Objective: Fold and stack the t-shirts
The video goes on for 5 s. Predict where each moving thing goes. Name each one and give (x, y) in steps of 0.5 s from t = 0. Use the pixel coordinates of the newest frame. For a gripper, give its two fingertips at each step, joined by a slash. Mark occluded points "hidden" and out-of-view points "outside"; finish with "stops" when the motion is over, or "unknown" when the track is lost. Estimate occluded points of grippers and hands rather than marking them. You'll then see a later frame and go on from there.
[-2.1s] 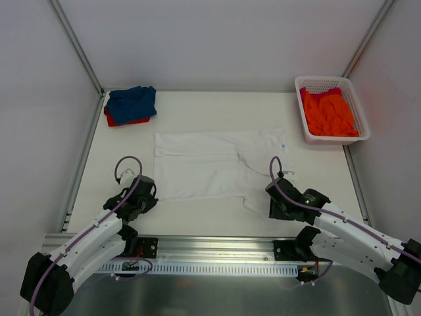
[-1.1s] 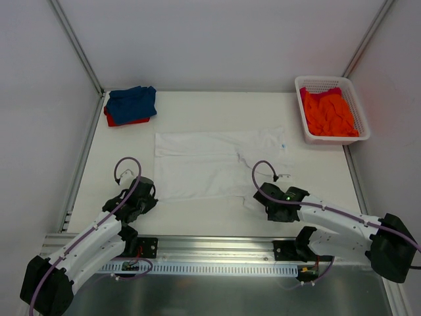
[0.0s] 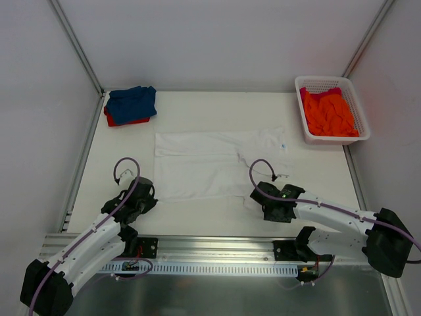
white t-shirt: (224, 168) (224, 168) (224, 168) (223, 167) (222, 164) (220, 158) (219, 154) (218, 151) (218, 149) stops
robot's left gripper: (153, 200)/(153, 199) (153, 201)/(153, 200) (153, 201)/(153, 200) (153, 196)/(154, 195) (151, 180)/(152, 180) (146, 168)/(147, 168) (141, 159)/(142, 158) (143, 143)/(144, 142) (146, 137)/(146, 137) (150, 132)/(150, 131) (152, 129)/(152, 129)
robot's right gripper: (271, 217)/(281, 218) (263, 215)/(273, 217) (266, 213)/(266, 213) (266, 204)/(266, 204) (267, 192)/(267, 192) (275, 175)/(275, 175) (279, 157)/(279, 157) (274, 140)/(274, 140) (273, 129)/(273, 129) (270, 127)/(270, 127) (269, 126)/(269, 126)

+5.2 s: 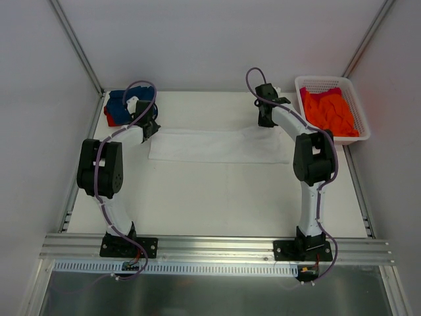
robot's left gripper: (151, 129)/(152, 129) (143, 132)/(160, 121) (139, 129)/(157, 118) (151, 139)/(169, 129) (158, 142)/(176, 134) (161, 144)/(179, 137) (163, 144)/(181, 138) (164, 145)/(182, 139) (165, 146)/(183, 140) stops
robot's right gripper: (268, 126)/(268, 126) (266, 126)/(272, 127) (267, 116)/(274, 116) (254, 144)/(261, 144) (253, 148)/(261, 148) (261, 122)/(268, 123) (263, 118)/(270, 119) (267, 117)/(273, 118) (266, 119)/(268, 120) (266, 125)/(266, 125) (268, 124)/(268, 124)

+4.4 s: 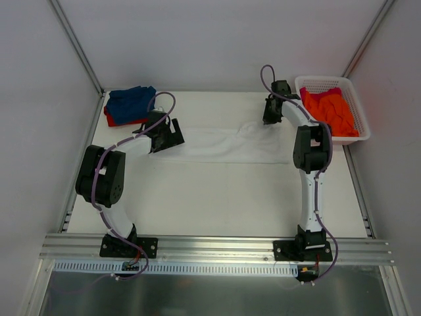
robot's left gripper: (165, 147)/(183, 141) (166, 147)/(184, 141) (167, 147)/(185, 141) (167, 147)/(185, 141) (167, 147)/(185, 141) (164, 147)/(183, 141) (160, 137)/(180, 133) (160, 143)/(180, 141) (162, 146)/(182, 144) (163, 148)/(183, 145) (163, 153)/(183, 150)
robot's right gripper: (266, 124)/(266, 124) (268, 126)/(268, 126) (267, 125)/(267, 125) (260, 137)/(260, 137) (258, 139)/(264, 140) (251, 133)/(257, 133) (252, 142)/(258, 141) (252, 152)/(259, 151) (247, 156)/(256, 155) (244, 160)/(255, 159) (246, 152)/(257, 152)

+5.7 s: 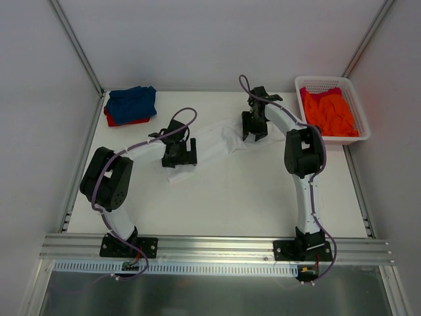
white t-shirt: (221, 144) (222, 144) (222, 145) (220, 145) (223, 153) (226, 157) (225, 159) stops
robot's left gripper: (175, 166)/(195, 164) (189, 176)/(209, 176) (202, 183)/(223, 185) (213, 189)/(233, 192) (228, 199)/(248, 203) (235, 205)/(256, 210) (230, 203)/(251, 210) (221, 174)/(243, 181) (185, 167)/(208, 168) (179, 190)/(200, 190) (185, 197)/(204, 195)
robot's right gripper: (245, 140)/(255, 140) (242, 134)/(252, 135) (237, 125)/(247, 127) (230, 112)/(241, 119) (225, 110)/(236, 118) (224, 110)/(234, 119) (225, 111)/(235, 119) (232, 114)/(245, 120) (245, 124)/(261, 128) (247, 169)/(266, 170) (244, 197)/(263, 196)

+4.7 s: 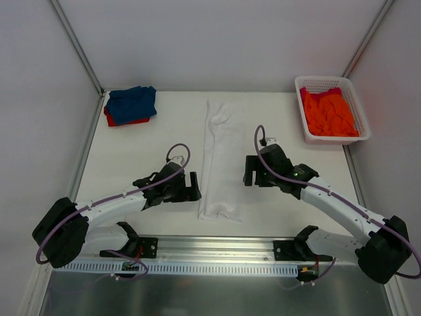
robot's left gripper: (180, 196)/(200, 195) (187, 198)/(205, 195) (188, 199)/(204, 195) (191, 198)/(207, 194) (191, 199)/(207, 195) (191, 199)/(207, 195) (197, 200)/(210, 196) (202, 201)/(213, 198) (198, 205)/(206, 202) (204, 205)/(208, 204) (205, 206)/(206, 206)
robot's right gripper: (245, 179)/(264, 179) (243, 201)/(263, 200) (242, 201)/(261, 201) (251, 197)/(268, 202) (247, 194)/(262, 198) (244, 192)/(254, 197) (243, 195)/(250, 200) (238, 198)/(244, 202) (236, 199)/(239, 202) stops

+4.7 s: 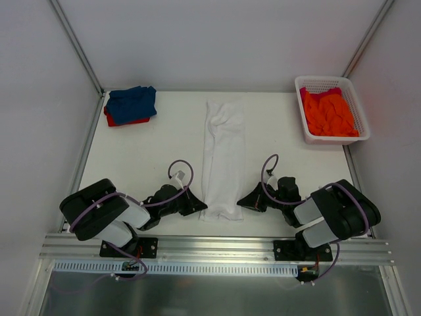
white t-shirt: (223, 161) (223, 162) (222, 158) (222, 155) (222, 146) (223, 139) (222, 137) (222, 134) stops
robot's left gripper: (205, 206)/(206, 206) (204, 206)/(205, 206) (201, 198)/(202, 198) (205, 187)/(206, 187) (205, 170)/(205, 170) (207, 148)/(208, 148) (210, 143)/(210, 142) (207, 133)/(208, 132) (202, 135)/(217, 129) (191, 139)/(207, 132) (191, 149)/(208, 144)
robot's right gripper: (236, 202)/(237, 202) (236, 200)/(236, 200) (240, 190)/(240, 190) (239, 186)/(239, 186) (241, 171)/(241, 171) (242, 150)/(242, 150) (241, 146)/(241, 146) (241, 137)/(241, 137) (240, 135)/(243, 138) (249, 131)/(253, 134) (237, 150)/(237, 150)

